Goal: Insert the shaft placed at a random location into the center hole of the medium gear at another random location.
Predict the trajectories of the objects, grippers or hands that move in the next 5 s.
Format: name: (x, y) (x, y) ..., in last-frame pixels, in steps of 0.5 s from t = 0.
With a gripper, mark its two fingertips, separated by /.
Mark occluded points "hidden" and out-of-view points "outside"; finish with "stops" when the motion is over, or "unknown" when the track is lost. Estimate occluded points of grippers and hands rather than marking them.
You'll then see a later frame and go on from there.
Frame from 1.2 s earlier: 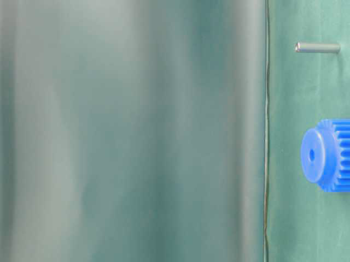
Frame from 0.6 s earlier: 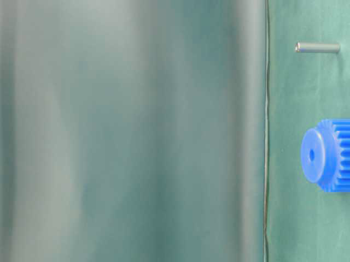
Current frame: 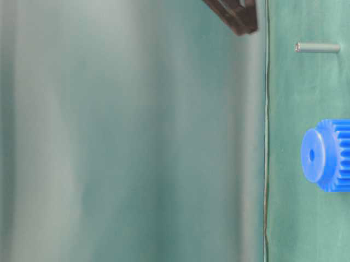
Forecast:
silver metal shaft: (318, 47) (318, 47) (318, 47) (299, 49) (267, 55) (263, 84) (264, 139) (270, 154) (287, 155) (291, 155) (292, 156)
black robot gripper: (253, 31)/(242, 33) (284, 44)/(273, 44) (307, 55)/(298, 52) (286, 56)/(281, 54) (252, 61)/(250, 59) (248, 89)/(246, 87) (248, 145)/(247, 142) (253, 161)/(251, 157) (271, 162)/(268, 159) (275, 165)/(272, 161) (276, 166)/(273, 162)

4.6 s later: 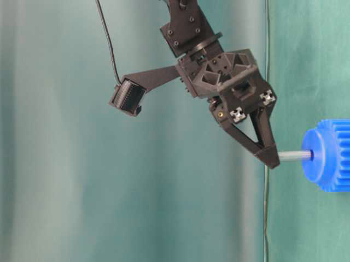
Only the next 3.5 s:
silver metal shaft: (291, 156) (292, 156) (292, 156) (293, 156) (291, 157) (282, 158) (295, 157) (319, 156)
black robot gripper: (275, 165)/(272, 162) (276, 166)/(273, 162) (277, 167)/(274, 163) (278, 167)/(275, 163) (276, 168)/(273, 164) (267, 168)/(264, 164) (281, 168)/(277, 164) (304, 167)/(301, 163)

